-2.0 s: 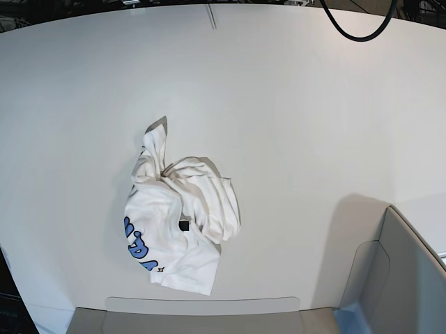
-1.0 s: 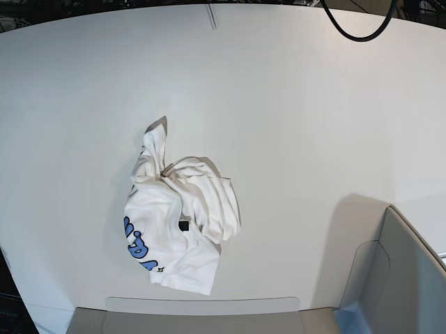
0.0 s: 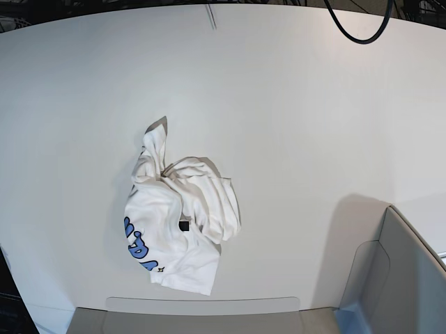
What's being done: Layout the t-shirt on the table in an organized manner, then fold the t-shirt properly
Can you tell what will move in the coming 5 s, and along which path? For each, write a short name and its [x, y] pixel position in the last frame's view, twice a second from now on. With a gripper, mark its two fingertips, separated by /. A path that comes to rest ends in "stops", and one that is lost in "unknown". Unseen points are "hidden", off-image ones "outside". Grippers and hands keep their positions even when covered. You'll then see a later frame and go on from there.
robot's left gripper: outside outside outside outside [370, 10]/[369, 10] [343, 72]/[340, 72] [335, 113]/[325, 113] [328, 147]/[318, 148] stops
robot's right gripper: outside outside outside outside [99, 9]/[98, 9] [103, 65]/[102, 65] [114, 126]/[100, 128] [130, 180]/[115, 184] [124, 183]/[113, 191] [138, 191]/[128, 200] [158, 180]/[148, 191]

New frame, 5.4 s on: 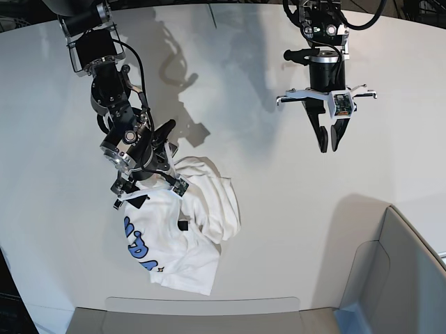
white printed t-shirt: [179, 219] [179, 219] [179, 219] [179, 219] [179, 219] [179, 219] [179, 219] [180, 219] [182, 221] [188, 228] [176, 223]
robot's right gripper: [158, 174]/[140, 197] [157, 174]/[139, 196] [152, 183]/[130, 202] [149, 183]/[128, 201] [146, 193]/[133, 203] [171, 171]/[162, 183] [158, 173]/[147, 190] [151, 184]/[140, 200] [164, 188]/[161, 194] [226, 229]/[225, 230] [150, 308]/[148, 309]

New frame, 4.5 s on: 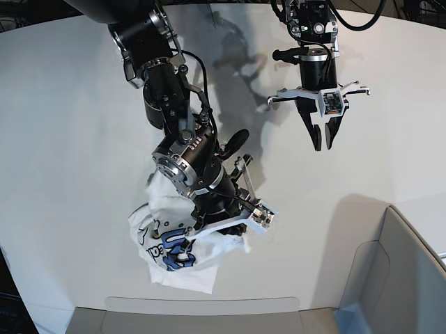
white printed t-shirt: [188, 228] [176, 223] [159, 204] [146, 188] [145, 187] [145, 187] [145, 187] [155, 190] [143, 155] [137, 147] [134, 145]
robot's left gripper: [318, 144]/[309, 145] [319, 143]/[309, 144] [316, 144]/[307, 145] [313, 139]/[304, 139] [313, 139]/[304, 140] [313, 139]/[304, 140] [313, 139]/[304, 140] [313, 143]/[304, 143] [313, 141]/[304, 142] [264, 140]/[252, 136] [256, 166]/[234, 157]
robot's right gripper: [226, 229]/[225, 230] [150, 308]/[148, 309] [41, 167]/[40, 167] [71, 151]/[52, 154] [59, 157]/[40, 157] [63, 163]/[46, 165] [81, 168]/[64, 169] [92, 168]/[91, 168] [108, 82]/[108, 82] [81, 73]/[80, 73] [84, 69]/[84, 70]

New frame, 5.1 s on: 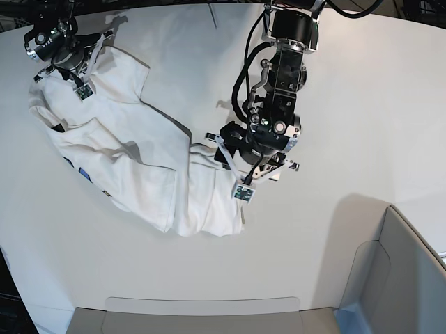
white printed t-shirt: [134, 145] [134, 145] [134, 145] [144, 149] [191, 164] [224, 163] [221, 147] stops
robot's left gripper: [248, 168]/[226, 158] [235, 152]/[214, 147] [229, 170]/[209, 168] [215, 169]/[214, 169] [308, 210]/[307, 211] [385, 206]/[383, 207] [362, 175]/[353, 176] [320, 196]/[304, 196] [324, 200]/[306, 207] [319, 197]/[300, 205] [305, 193]/[287, 201]
robot's right gripper: [84, 69]/[83, 70] [85, 69]/[84, 69] [87, 69]/[86, 69] [86, 70]/[85, 70] [67, 111]/[66, 111] [44, 173]/[43, 173] [58, 154]/[57, 154] [63, 137]/[63, 137] stops

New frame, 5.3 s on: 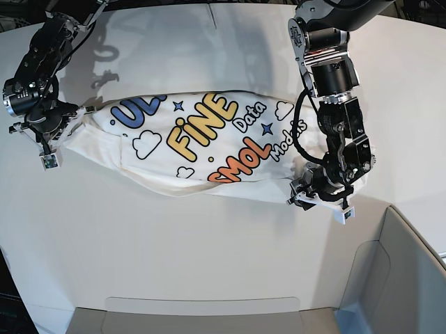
white printed t-shirt: [222, 146] [231, 157] [242, 172] [245, 201] [236, 216] [249, 163] [329, 121] [392, 87] [392, 86] [392, 86] [391, 81]
robot's left gripper: [304, 195]/[288, 203] [300, 208]/[299, 208] [395, 231]/[394, 232] outside outside outside outside outside outside outside outside
robot's right gripper: [63, 137]/[62, 137] [63, 137]/[62, 137] [53, 200]/[52, 200] [65, 285]/[64, 285] outside outside [47, 253]/[47, 253] [252, 136]/[249, 139] [312, 51]/[310, 68] [329, 63]/[326, 78] [317, 54]/[317, 55]

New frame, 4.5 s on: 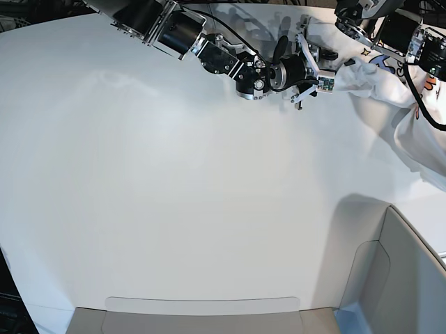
white printed t-shirt: [392, 86] [391, 81] [330, 89] [291, 99] stops
robot's left gripper: outside outside [443, 184]/[442, 185] [430, 171]/[430, 172] [430, 171]/[430, 172] [427, 177]/[427, 177] [428, 174]/[428, 175] [428, 174]/[428, 175] [428, 174]/[428, 175] [426, 171]/[426, 171] [426, 171]/[426, 171]
robot's right gripper: [329, 63]/[326, 78] [317, 54]/[317, 55] [231, 103]/[230, 104] [176, 111]/[171, 113] [213, 116]/[204, 124] [237, 58]/[235, 69] [251, 76]/[250, 86] [257, 88]/[257, 88] [260, 90]/[260, 90] [248, 63]/[244, 83] [254, 75]/[252, 95]

